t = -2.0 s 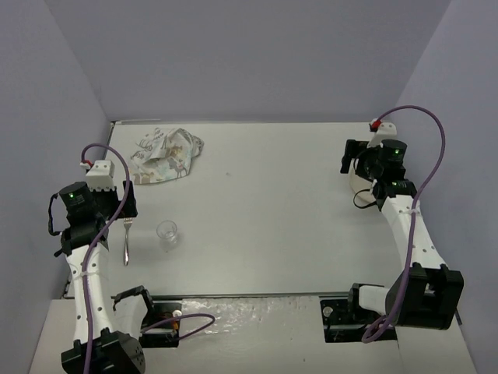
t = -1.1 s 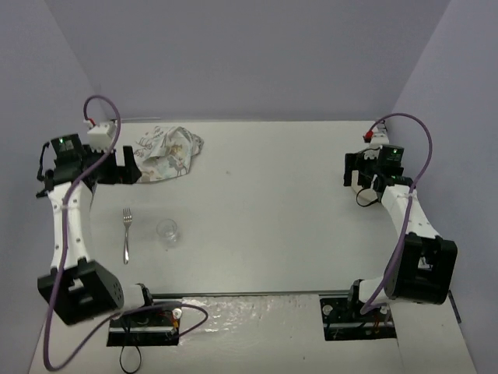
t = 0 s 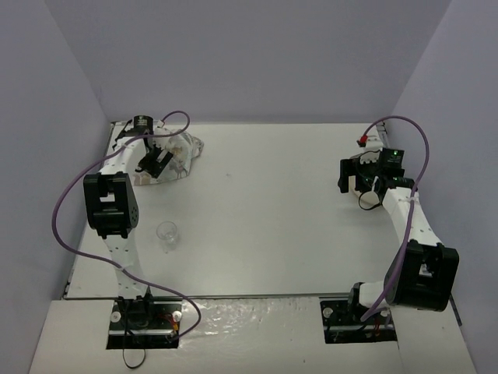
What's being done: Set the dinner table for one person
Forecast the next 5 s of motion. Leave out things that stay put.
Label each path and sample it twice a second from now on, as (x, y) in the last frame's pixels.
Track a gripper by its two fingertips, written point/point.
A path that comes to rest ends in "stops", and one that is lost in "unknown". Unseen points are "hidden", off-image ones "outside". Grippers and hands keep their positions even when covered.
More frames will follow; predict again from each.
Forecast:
animal-print cloth placemat: (165, 156) (165, 156) (166, 155) (168, 152) (172, 154) (188, 165) (195, 167) stops
robot's left gripper: (132, 161)/(155, 176) (131, 151)/(144, 161) (143, 150)/(144, 152) (149, 131)/(150, 133) (170, 140)/(171, 141) (187, 124)/(189, 126) (175, 134)/(177, 135) (185, 137)/(187, 139) (187, 129)/(188, 131) (188, 131)/(190, 133) (190, 135)/(192, 137)
robot's right gripper: (339, 182)/(365, 178) (339, 183)/(366, 178) (337, 186)/(363, 181) (255, 199)/(268, 179) (233, 176)/(247, 154) (208, 170)/(229, 152) (196, 181)/(217, 164) (185, 174)/(208, 159) (177, 185)/(199, 173) (194, 184)/(214, 175) (181, 151)/(212, 149)

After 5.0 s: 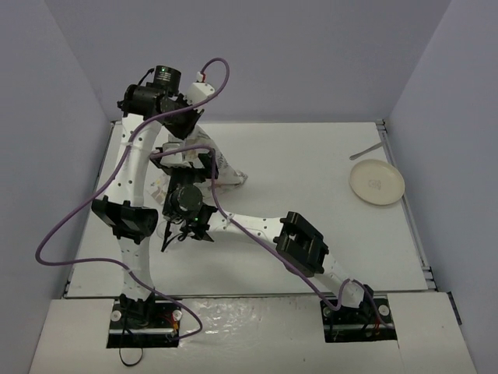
animal-print cloth placemat: (196, 167) (197, 167) (206, 165) (216, 156) (222, 161) (226, 167) (234, 171) (239, 175) (230, 177) (228, 176) (238, 182)
robot's left gripper: (192, 136)/(193, 137) (200, 139)/(201, 141) (192, 136)/(193, 137) (163, 125)/(165, 126) (167, 128)/(169, 129) (166, 132)/(168, 134) (166, 132)/(168, 134) (166, 133)/(168, 134) (147, 128)/(149, 129) (148, 128)/(150, 129) (158, 137)/(160, 138)
robot's right gripper: (180, 150)/(211, 149) (170, 156)/(201, 156) (209, 159)/(231, 157) (248, 152)/(249, 151) (264, 155)/(265, 155) (273, 161)/(275, 159) (284, 162)/(289, 157) (291, 172)/(296, 166) (308, 190)/(311, 185) (309, 190)/(309, 189) (333, 161)/(334, 160)

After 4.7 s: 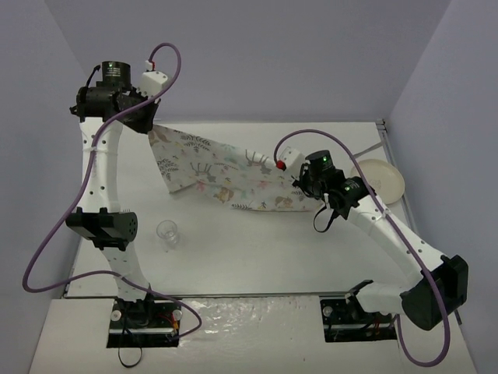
animal-print cloth placemat: (230, 171) (245, 190) (251, 206) (253, 219) (256, 198) (256, 184) (257, 183) (257, 183) (255, 183) (248, 183) (241, 183)
robot's left gripper: (149, 127)/(151, 128) (156, 148)/(159, 150) (153, 189)/(155, 191) (162, 177)/(164, 178) (175, 151)/(177, 152) (163, 128)/(184, 143) (150, 98)/(177, 110) (180, 152)/(182, 153) (195, 187)/(196, 188) (189, 193)/(191, 194) (175, 194)/(177, 195)
robot's right gripper: (313, 181)/(313, 180) (342, 167)/(343, 166) (346, 198)/(347, 197) (337, 198)/(337, 197) (317, 173)/(317, 173) (306, 155)/(324, 138) (335, 102)/(361, 88) (336, 172)/(337, 171) (327, 191)/(328, 191) (317, 200)/(317, 199) (315, 203)/(316, 202)

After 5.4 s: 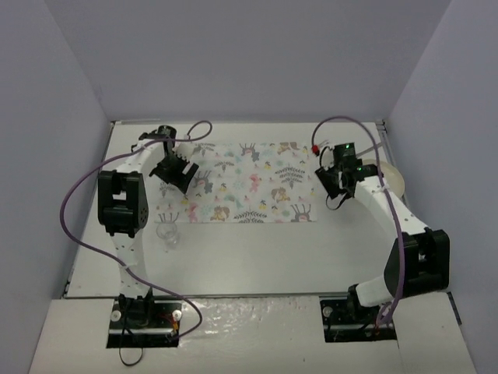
round beige plate: (377, 182) (377, 182) (375, 183) (371, 185) (344, 183) (272, 156) (261, 175) (239, 177) (237, 185) (235, 185) (236, 181)
robot's left gripper: (169, 183)/(186, 192) (156, 158)/(177, 167) (136, 181)/(158, 188) (137, 185)/(159, 192) (132, 183)/(154, 189) (133, 183)/(156, 188) (133, 186)/(156, 191) (134, 189)/(157, 193) (134, 191)/(157, 196) stops
robot's right gripper: (333, 191)/(346, 183) (387, 189)/(408, 191) (389, 201)/(409, 207) (393, 192)/(395, 193) (381, 182)/(383, 182) (297, 138)/(298, 138) (277, 157)/(278, 157) (255, 160)/(256, 159) (251, 168)/(252, 168) (247, 167)/(248, 167) (251, 162)/(251, 161)

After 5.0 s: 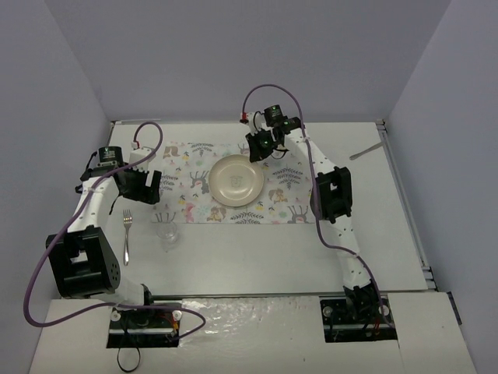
round beige plate: (236, 181) (242, 175) (242, 175) (242, 175) (243, 175) (245, 176) stops
robot's left gripper: (137, 194)/(158, 199) (137, 192)/(159, 198) (138, 192)/(159, 197) (144, 190)/(151, 192) (146, 203)/(156, 207) (147, 206)/(157, 211) (138, 205)/(155, 212) (107, 210)/(131, 211) (94, 218)/(118, 215) (87, 221)/(111, 217) (87, 222)/(111, 217)
robot's right gripper: (251, 162)/(251, 161) (248, 161)/(264, 149) (260, 158)/(277, 142) (287, 201)/(287, 200) (296, 212)/(296, 212) (304, 213)/(305, 213) (276, 198)/(290, 178) (217, 200)/(230, 179) (179, 222)/(190, 196) (172, 229)/(182, 205) (166, 230)/(171, 217)

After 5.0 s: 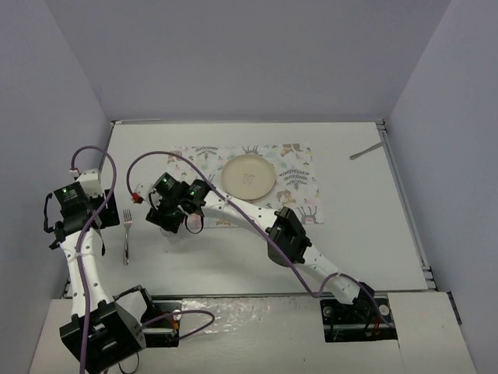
clear drinking glass: (170, 231) (173, 231) (197, 196) (266, 136) (293, 144) (306, 146) (302, 151) stops
robot's left gripper: (87, 222)/(111, 217) (86, 223)/(110, 218) (97, 220)/(119, 218) (106, 193)/(126, 193) (115, 195)/(135, 196) (119, 197)/(138, 198) (123, 198)/(142, 200) (125, 197)/(144, 200) (126, 197)/(145, 199) (120, 211)/(139, 214) (110, 227)/(130, 230)
robot's right gripper: (166, 230)/(171, 217) (173, 232)/(174, 229) (196, 199)/(197, 195) (300, 130)/(303, 128) (294, 146)/(296, 144) (308, 150)/(310, 149) (302, 153)/(305, 152) (295, 156)/(314, 146) (298, 143)/(317, 131) (321, 115)/(351, 101) (333, 152)/(363, 137)

